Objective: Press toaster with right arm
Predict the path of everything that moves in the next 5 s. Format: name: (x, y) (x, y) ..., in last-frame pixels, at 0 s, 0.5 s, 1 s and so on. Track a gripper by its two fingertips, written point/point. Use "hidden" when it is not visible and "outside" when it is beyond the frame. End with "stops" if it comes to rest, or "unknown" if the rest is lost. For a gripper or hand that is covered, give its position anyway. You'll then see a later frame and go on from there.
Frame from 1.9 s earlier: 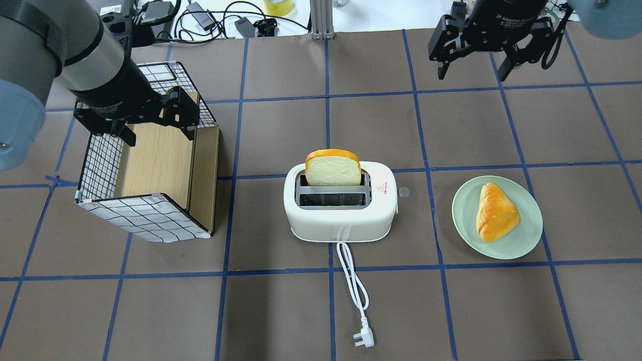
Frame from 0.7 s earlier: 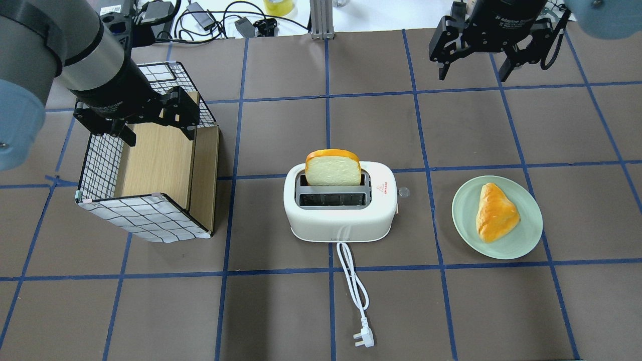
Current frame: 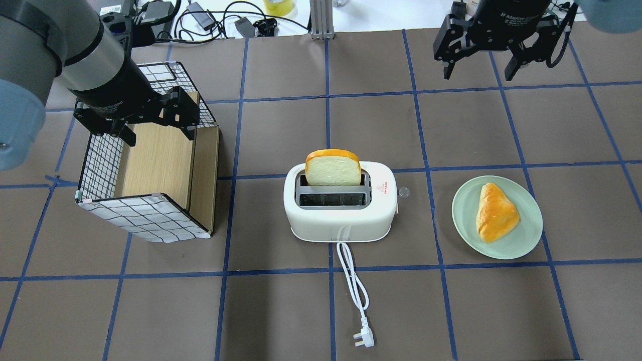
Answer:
right gripper: (447, 78)/(508, 79) (446, 82)/(498, 83) (444, 88)/(478, 90) (442, 95)/(457, 96) (438, 109)/(442, 112) (432, 136)/(436, 141) (422, 155)/(426, 160) (411, 170)/(415, 175) (407, 179)/(411, 184) (404, 187)/(407, 192) (403, 189)/(406, 194)

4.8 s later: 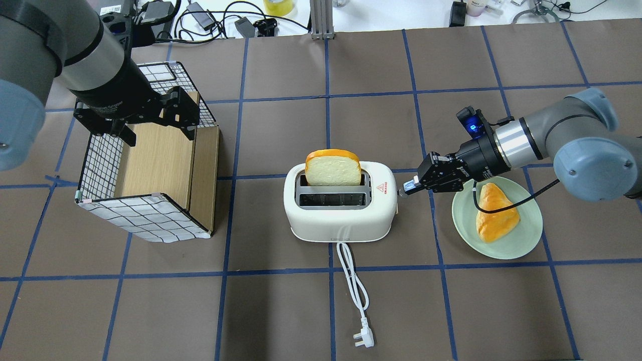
right gripper: (403, 188)/(406, 193) (401, 192)/(404, 197) (400, 195)/(402, 200) (398, 197)/(400, 202) (398, 198)/(400, 203) (398, 199)/(400, 204) (399, 198)/(401, 203) (406, 184)/(409, 189) (420, 166)/(423, 171) (437, 135)/(440, 138) (453, 104)/(458, 106)

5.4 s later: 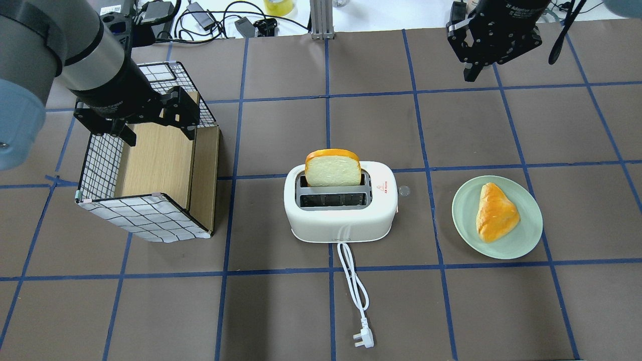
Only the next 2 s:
right gripper: (466, 79)/(471, 80) (449, 74)/(487, 75) (434, 72)/(495, 72) (430, 76)/(491, 75) (430, 77)/(491, 76)

